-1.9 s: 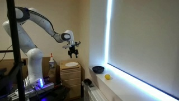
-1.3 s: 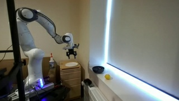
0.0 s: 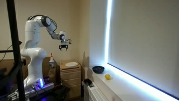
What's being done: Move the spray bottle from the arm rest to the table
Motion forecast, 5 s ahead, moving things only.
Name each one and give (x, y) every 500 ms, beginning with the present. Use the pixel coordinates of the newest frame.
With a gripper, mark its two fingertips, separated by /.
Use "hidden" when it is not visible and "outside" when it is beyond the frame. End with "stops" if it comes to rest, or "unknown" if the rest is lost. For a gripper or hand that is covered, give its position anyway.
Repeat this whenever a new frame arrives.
gripper: (66, 50)/(62, 51) (57, 47)/(52, 47) (57, 48)/(52, 48) (55, 51)/(50, 51) (54, 51)/(50, 51) (52, 52)/(48, 52) (53, 53)/(48, 53) (53, 53)/(48, 53) (53, 54)/(48, 54) (53, 56)/(48, 55) (54, 56)/(49, 56)

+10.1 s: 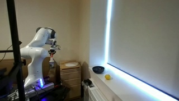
white spray bottle with red trigger: (52, 62) (52, 60) (52, 58) (52, 54) (51, 50) (55, 52) (61, 56) (63, 57) (68, 58) (74, 57) (80, 57)
gripper: (53, 56)/(51, 56) (53, 56)/(51, 56) (53, 51)/(52, 52) (52, 46)/(50, 46) (51, 42)/(49, 42) (52, 43)/(50, 43) (61, 47)/(60, 47) (63, 49)/(62, 48) (67, 50)/(66, 49) (76, 47)/(76, 47) (77, 48)/(77, 47)

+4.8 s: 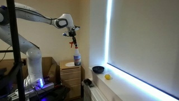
white spray bottle with red trigger: (77, 56) (84, 60) (89, 63) (95, 65) (101, 68) (105, 70) (109, 72) (113, 73) (115, 73) (112, 72) (111, 72)
gripper: (77, 46)/(76, 46) (82, 51)/(82, 50) (90, 51)/(91, 50) (92, 54)/(93, 53) (103, 56)/(105, 55) (103, 58)/(104, 57) (108, 61)/(110, 60) (113, 63)/(115, 63) (113, 62)/(115, 61) (110, 60)/(112, 59) (110, 61)/(112, 60)

